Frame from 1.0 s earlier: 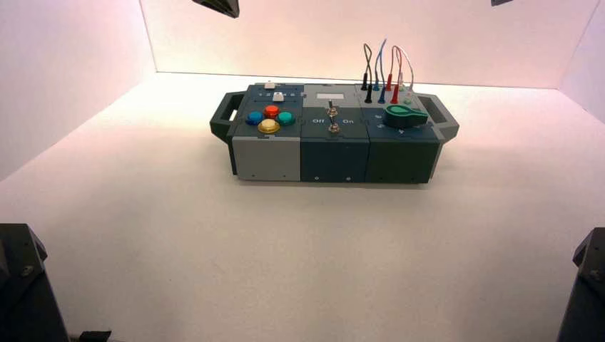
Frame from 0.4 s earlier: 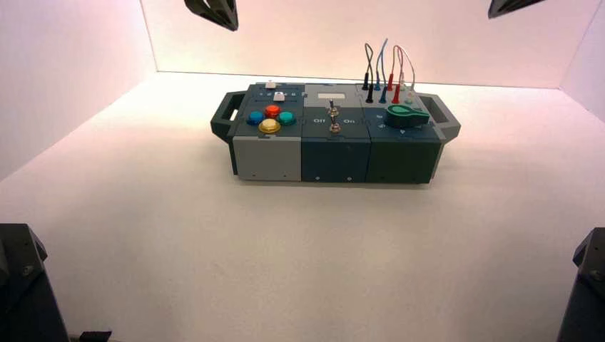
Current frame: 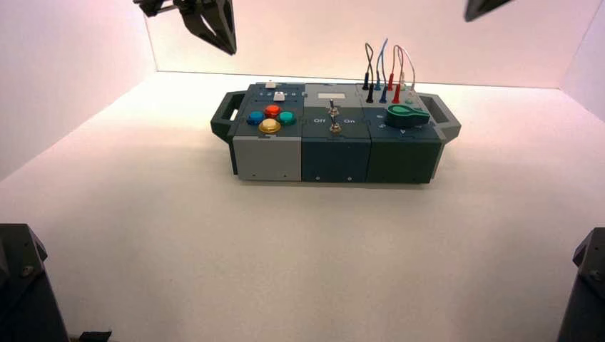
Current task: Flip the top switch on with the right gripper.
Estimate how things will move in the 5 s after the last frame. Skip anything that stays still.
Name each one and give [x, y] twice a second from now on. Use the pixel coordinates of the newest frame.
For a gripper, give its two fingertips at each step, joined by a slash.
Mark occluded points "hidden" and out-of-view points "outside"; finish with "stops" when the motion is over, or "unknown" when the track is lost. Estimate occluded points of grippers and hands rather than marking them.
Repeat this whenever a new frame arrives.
robot's left gripper: [226, 41]/[227, 41] [230, 70]/[230, 70] [230, 86]/[230, 86] [238, 95]/[238, 95] [240, 98]/[240, 98] [241, 97]/[241, 97] [241, 100]/[241, 100] stops
robot's right gripper: [487, 8]/[488, 8] outside outside outside [397, 14]/[397, 14] [378, 40]/[378, 40] [352, 54]/[353, 54] [337, 68]/[338, 68] [322, 85]/[322, 85] [327, 97]/[327, 97] [328, 92]/[328, 92]

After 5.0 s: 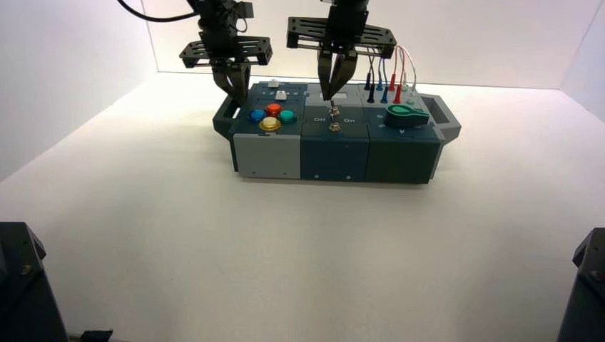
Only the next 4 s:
robot's left gripper: [241, 102]/[242, 102] [241, 103]/[241, 103] [242, 103]/[242, 103] [241, 103]/[241, 103] [241, 101]/[241, 101] [240, 96]/[240, 96] [237, 88]/[237, 88] [240, 72]/[240, 72] [247, 73]/[248, 73]
robot's right gripper: [327, 93]/[328, 93] [329, 93]/[329, 93] [334, 95]/[334, 95] [347, 88]/[347, 88] [340, 74]/[341, 74] [337, 60]/[337, 60] [341, 57]/[342, 57] [346, 53]/[347, 53] [357, 65]/[358, 65]

